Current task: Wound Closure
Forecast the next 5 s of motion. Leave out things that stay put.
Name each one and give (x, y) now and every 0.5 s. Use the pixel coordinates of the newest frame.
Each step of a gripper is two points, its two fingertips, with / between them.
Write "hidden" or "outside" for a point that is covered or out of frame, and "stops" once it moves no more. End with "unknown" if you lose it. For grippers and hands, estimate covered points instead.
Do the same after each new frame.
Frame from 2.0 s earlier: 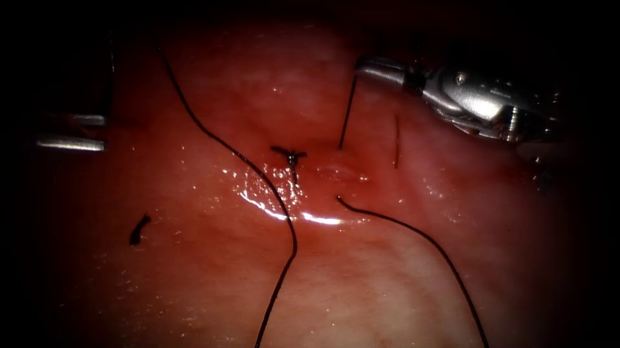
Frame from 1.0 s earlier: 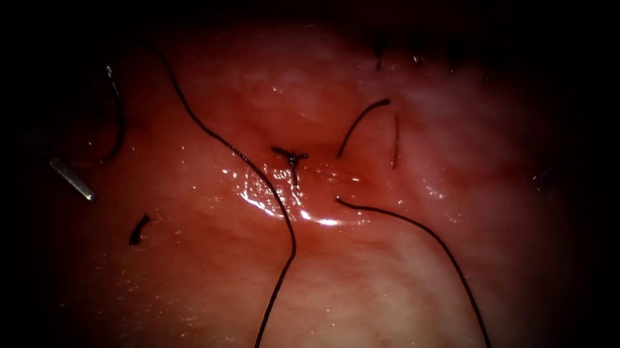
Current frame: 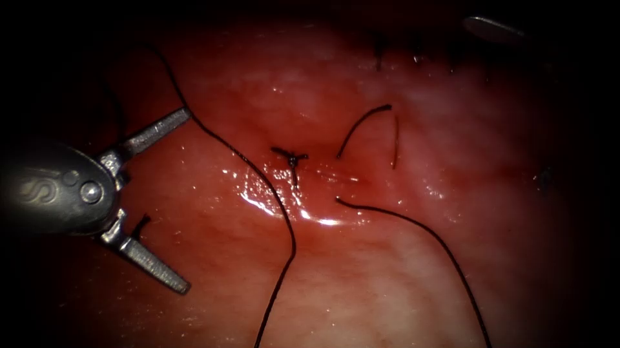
black suture thread: (294, 242) (294, 242) (294, 242) (294, 242) (293, 239) (291, 234) (289, 230) (289, 229) (289, 223) (288, 215) (284, 207)
left gripper: (187, 113)/(188, 289) (351, 190)/(334, 308) (486, 262)/(457, 327) (514, 314)/(489, 342) (498, 332)/(485, 343) (436, 307)/(430, 318) (379, 277)/(373, 289) (380, 269)/(368, 292) (385, 232)/(346, 308) (397, 226)/(346, 320) (392, 267)/(361, 316)
right gripper: (465, 21)/(466, 27) (456, 23)/(456, 29) (444, 27)/(444, 33) (432, 32)/(432, 38) (425, 40)/(425, 46) (412, 80)/(416, 118) (388, 130)/(397, 210) (334, 149)/(350, 211) (314, 146)/(322, 176) (299, 129)/(302, 140) (297, 107)/(300, 118)

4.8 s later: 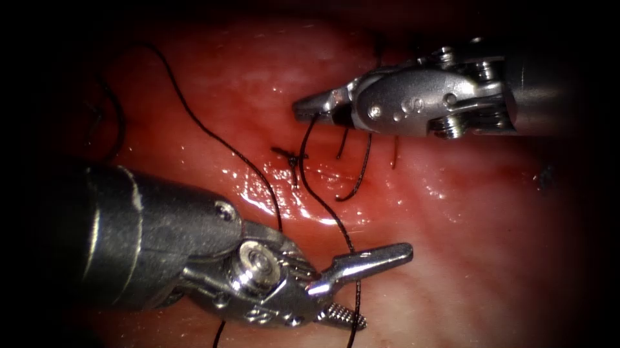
black suture thread: (286, 208) (282, 206) (270, 202) (267, 196) (268, 195) (271, 196) (274, 198) (281, 206) (286, 213) (286, 219) (280, 217)
left gripper: (412, 250)/(365, 324) (361, 291)/(355, 304) (275, 245)/(271, 257) (249, 230)/(246, 242) (255, 234)/(251, 246) (271, 218)/(268, 230) (291, 188)/(289, 199) (330, 214)/(328, 225) (358, 230)/(354, 243) (356, 265)/(351, 277) (321, 223)/(317, 236)
right gripper: (294, 106)/(296, 117) (303, 108)/(306, 119) (322, 131)/(340, 190) (403, 123)/(413, 206) (365, 75)/(367, 111) (326, 87)/(327, 98) (310, 146)/(312, 157) (298, 154)/(299, 165) (270, 173)/(271, 186) (274, 127)/(266, 186) (277, 141)/(269, 207)

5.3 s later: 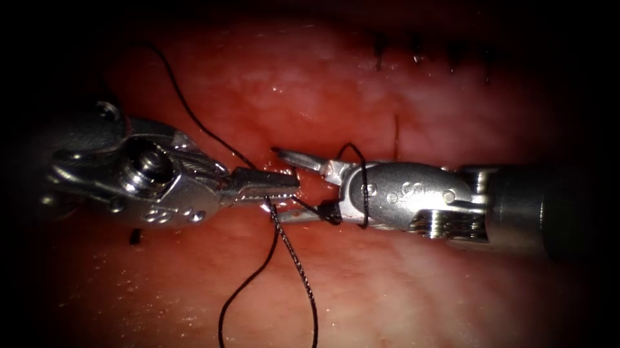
black suture thread: (275, 213) (278, 203) (280, 201) (281, 203) (283, 213) (285, 225) (287, 232) (292, 226) (296, 218) (299, 213) (300, 211)
left gripper: (299, 180)/(296, 193) (311, 127)/(305, 141) (309, 127)/(302, 141) (310, 157)/(303, 170) (312, 196)/(306, 209) (321, 228)/(316, 241) (335, 248)/(330, 260) (355, 232)/(350, 245) (371, 216)/(365, 229) (378, 207)/(373, 220) (384, 204)/(378, 217)
right gripper: (276, 152)/(269, 218) (278, 174)/(279, 240) (288, 204)/(294, 248) (295, 197)/(300, 231) (302, 181)/(302, 214) (316, 175)/(309, 205) (333, 170)/(317, 200) (351, 170)/(332, 199) (368, 154)/(345, 182) (375, 139)/(346, 166) (377, 133)/(343, 157)

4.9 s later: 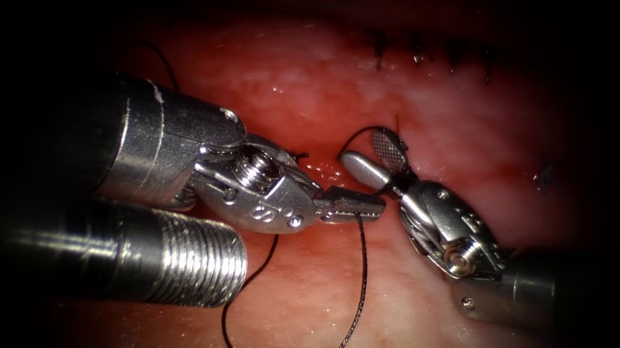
black suture thread: (300, 211) (300, 212) (302, 211) (300, 210) (299, 210) (298, 211) (292, 205) (275, 177) (261, 140) (273, 118) (290, 110)
left gripper: (385, 203)/(379, 217) (382, 207)/(376, 221) (386, 206)/(381, 221) (385, 204)/(380, 217) (384, 207)/(379, 221) (383, 212)/(378, 226) (352, 192)/(348, 206) (306, 93)/(301, 107) (279, 14)/(275, 23) (283, 0)/(277, 5) outside
right gripper: (377, 130)/(343, 156) (376, 142)/(342, 164) (386, 139)/(357, 155) (362, 135)/(335, 149) (366, 126)/(338, 138) (379, 116)/(351, 126) (367, 119)/(360, 123) (352, 143)/(344, 148) (335, 170)/(328, 175) (330, 197)/(323, 203) (339, 213)/(331, 219)

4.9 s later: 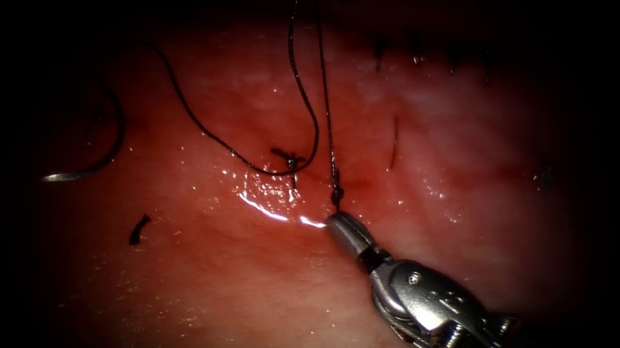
black suture thread: (286, 111) (295, 107) (294, 106) (288, 106) (269, 117) (250, 141) (232, 167) (231, 181) (229, 187) (228, 162) (234, 181)
left gripper: outside outside outside outside outside (334, 30)/(331, 45) (293, 148)/(290, 167) (285, 181)/(281, 200) (275, 195)/(271, 214) (263, 130)/(260, 148) (279, 174)/(276, 192)
right gripper: (336, 213)/(328, 219) (342, 217)/(333, 224) (340, 223)/(331, 230) (347, 228)/(329, 240) (388, 228)/(341, 266) (384, 196)/(357, 236) (299, 138)/(295, 150) (260, 135)/(256, 146) (233, 151)/(230, 163) (258, 250)/(255, 262) (238, 201)/(235, 213)

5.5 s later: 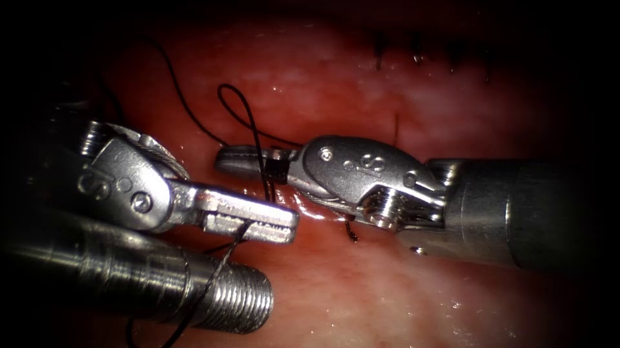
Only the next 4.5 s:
black suture thread: (240, 200) (250, 196) (256, 178) (250, 164) (254, 164) (257, 174) (266, 173) (268, 174) (267, 179) (264, 184)
left gripper: (296, 217)/(293, 236) (307, 211)/(304, 230) (296, 184)/(296, 200) (269, 135)/(269, 149) (269, 130)/(269, 144) (273, 140)/(273, 153) (290, 140)/(290, 153) (294, 142)/(294, 155) (294, 152)/(294, 165) (294, 161)/(294, 174)
right gripper: (219, 151)/(216, 164) (193, 94)/(190, 106) (217, 43)/(214, 56) (283, 72)/(283, 88) (291, 160)/(297, 175) (319, 222)/(327, 234) (329, 215)/(337, 225) (327, 211)/(351, 235) (314, 215)/(360, 257) (316, 213)/(361, 251)

